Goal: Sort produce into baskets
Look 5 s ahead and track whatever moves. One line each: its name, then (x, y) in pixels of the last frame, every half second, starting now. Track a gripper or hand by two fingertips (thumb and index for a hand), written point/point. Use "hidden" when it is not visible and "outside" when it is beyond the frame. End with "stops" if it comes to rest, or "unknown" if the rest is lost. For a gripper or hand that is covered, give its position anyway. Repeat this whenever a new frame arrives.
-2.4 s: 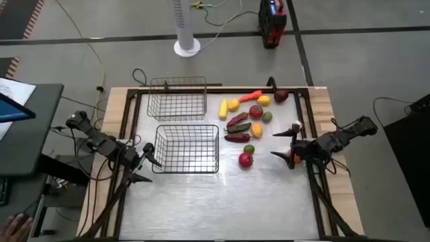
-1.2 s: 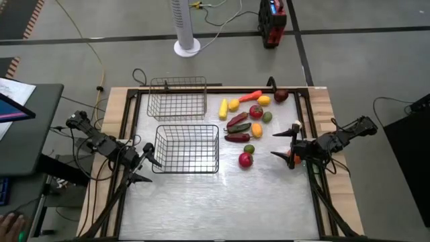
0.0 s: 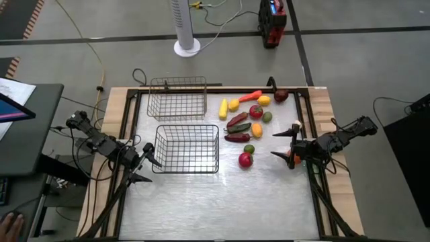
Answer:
human hand: (1, 227)/(11, 214) (1, 226)/(12, 213) (1, 225)/(12, 212) (1, 225)/(12, 212) (1, 223)/(13, 213) (3, 216)/(15, 213) outside outside outside outside outside
robot's left gripper: (161, 167)/(152, 181) (161, 167)/(152, 181) (161, 167)/(152, 181) (161, 167)/(152, 181) (161, 167)/(152, 181) (161, 167)/(152, 181) (161, 167)/(152, 181) (161, 167)/(152, 181) (161, 167)/(152, 181) (162, 160)/(155, 174) (163, 151)/(157, 164)

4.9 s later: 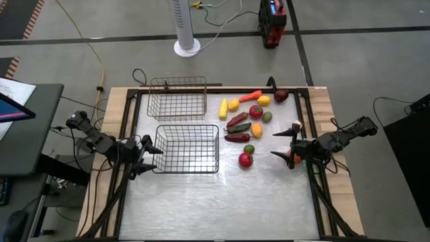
round red fruit: (246, 159) (246, 159) (246, 159) (246, 159) (246, 159) (246, 159) (246, 159) hidden hidden (189, 153) (180, 152)
robot's left gripper: (163, 153)/(157, 166) (155, 142)/(150, 156) (153, 136)/(149, 151) (151, 131)/(148, 145) (142, 112)/(142, 122) (156, 115)/(160, 128) (158, 115)/(164, 128) stops
robot's right gripper: (271, 152)/(273, 135) (287, 142)/(284, 125) (290, 134)/(287, 118) (286, 133)/(285, 117) (260, 138)/(264, 122) (247, 158)/(248, 142) (244, 168)/(243, 150) (246, 168)/(245, 153) (228, 157)/(228, 139) (205, 157)/(202, 139) (206, 148)/(202, 129)

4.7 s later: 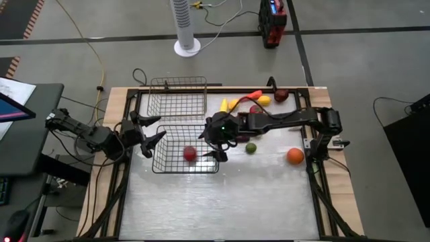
round red fruit: (189, 153) (174, 151) (174, 144) stops
green lime: (251, 148) (251, 148) (251, 148) (251, 148) (249, 146) (240, 139) (231, 132) (210, 150) (189, 156) stops
robot's right gripper: (203, 156)/(199, 138) (215, 137)/(213, 118) (244, 142)/(248, 127) (246, 155)/(250, 139) (250, 155)/(254, 140) (247, 154)/(250, 144) (228, 139)/(230, 127) (204, 154)/(203, 142) (224, 142)/(225, 128) (240, 144)/(242, 132) (240, 145)/(242, 134)

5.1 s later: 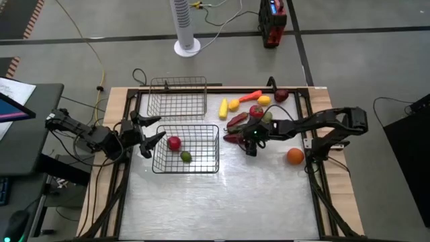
green pepper: (239, 128) (239, 128) (239, 128) (239, 127) (239, 127) hidden (239, 127) (238, 127) (238, 126) (233, 127) (215, 135)
dark red pepper: (236, 138) (236, 137) (236, 137) (236, 136) (236, 132) hidden (255, 136) (256, 136) (257, 136) (257, 136) hidden
yellow-orange mango: hidden (257, 132) hidden hidden hidden hidden (270, 134) (280, 137) (289, 140) (297, 142) (296, 142)
robot's right gripper: (240, 143)/(241, 133) (234, 126)/(234, 119) (237, 143)/(239, 131) (238, 143)/(240, 132) (236, 128)/(238, 121) (212, 140)/(212, 128) (231, 136)/(233, 125) (238, 132)/(239, 122) (234, 134)/(233, 123) (235, 130)/(236, 122) (224, 130)/(225, 119)

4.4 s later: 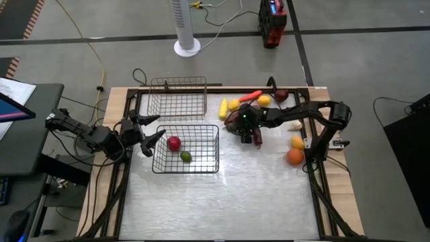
green pepper: (237, 126) (218, 134) (199, 142) (194, 163) stops
dark red pepper: (257, 136) hidden hidden (257, 136) hidden hidden hidden (251, 132) (227, 129) (200, 149) (200, 154)
robot's right gripper: (235, 131)/(236, 123) (230, 125)/(231, 116) (197, 148)/(196, 136) (204, 144)/(204, 128) (240, 138)/(246, 126) (253, 142)/(263, 132) (253, 138)/(262, 130) (251, 136)/(255, 131) (227, 131)/(230, 124) (202, 149)/(203, 137) (230, 122)/(233, 111)

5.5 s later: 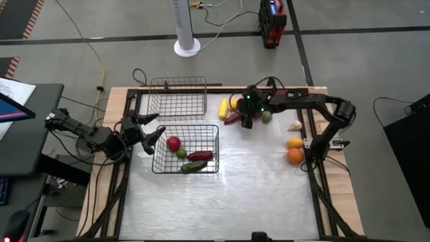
red pepper: (235, 117) (234, 116) (233, 110) (208, 143) (190, 150) stops
red tomato with green stem: (256, 112) (256, 112) hidden (256, 112) (256, 112) hidden (256, 112) (256, 112) (256, 112) (231, 124) (198, 155)
robot's left gripper: (159, 115)/(166, 127) (158, 114)/(165, 126) (159, 114)/(165, 126) (158, 113)/(165, 125) (163, 120)/(166, 133) (164, 122)/(168, 135) (163, 119)/(168, 132) stops
robot's right gripper: (237, 119)/(239, 108) (238, 122)/(239, 112) (236, 116)/(238, 109) (210, 148)/(209, 138) (198, 152)/(196, 139) (227, 118)/(230, 107) (248, 115)/(254, 102) (251, 118)/(258, 105) (252, 117)/(258, 106) (219, 131)/(220, 116) (195, 160)/(193, 141)

